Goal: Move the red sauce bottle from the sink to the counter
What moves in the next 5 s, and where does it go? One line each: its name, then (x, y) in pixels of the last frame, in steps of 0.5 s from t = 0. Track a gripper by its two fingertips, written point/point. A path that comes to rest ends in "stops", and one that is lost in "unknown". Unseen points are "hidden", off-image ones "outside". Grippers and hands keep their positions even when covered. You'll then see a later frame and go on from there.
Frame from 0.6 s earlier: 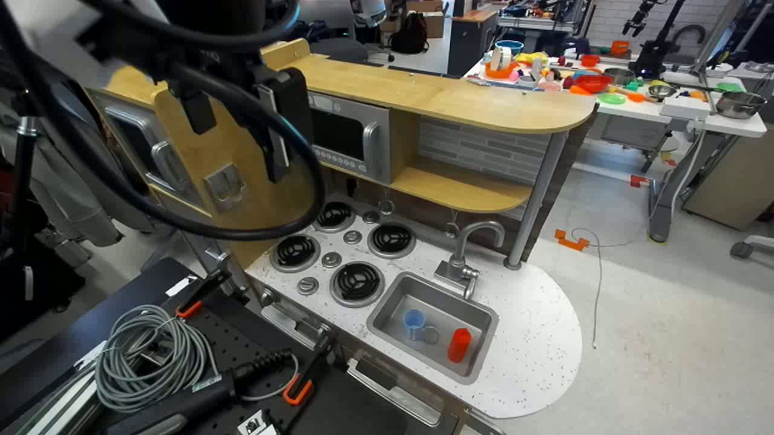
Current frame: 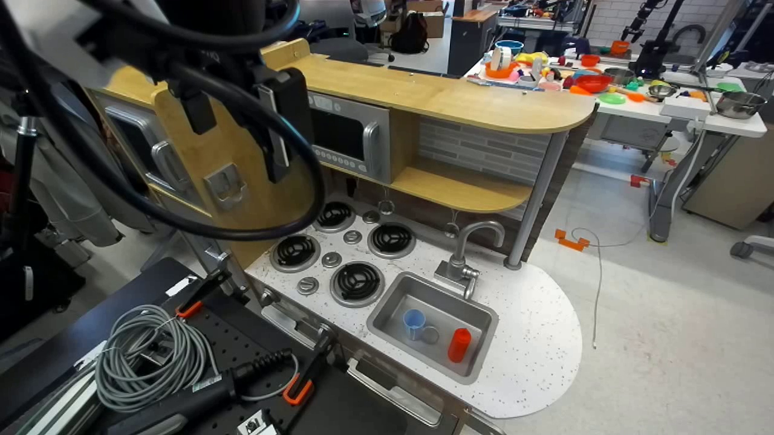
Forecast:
gripper: (279, 178)/(210, 134) (279, 178)/(210, 134) (279, 179)/(210, 136) (326, 213)/(266, 176) (409, 267)/(351, 242) (451, 306)/(399, 286) (486, 327)/(439, 309) (495, 347)/(452, 329) (494, 348)/(452, 331) (489, 353)/(447, 337) (479, 345)/(438, 333)

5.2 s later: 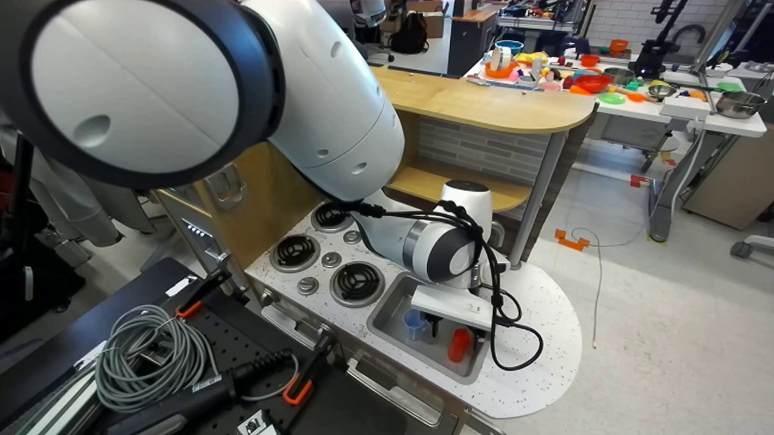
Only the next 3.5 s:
red sauce bottle: (460, 344) (467, 339) (474, 334) (521, 328) (522, 342) (524, 350) stops
gripper: (475, 346)/(437, 335) (467, 346)/(451, 341) (483, 338)/(465, 332) (536, 331)/(514, 321) (535, 347)/(515, 336) (537, 356)/(513, 343) (570, 348)/(520, 325) (594, 342)/(535, 324)

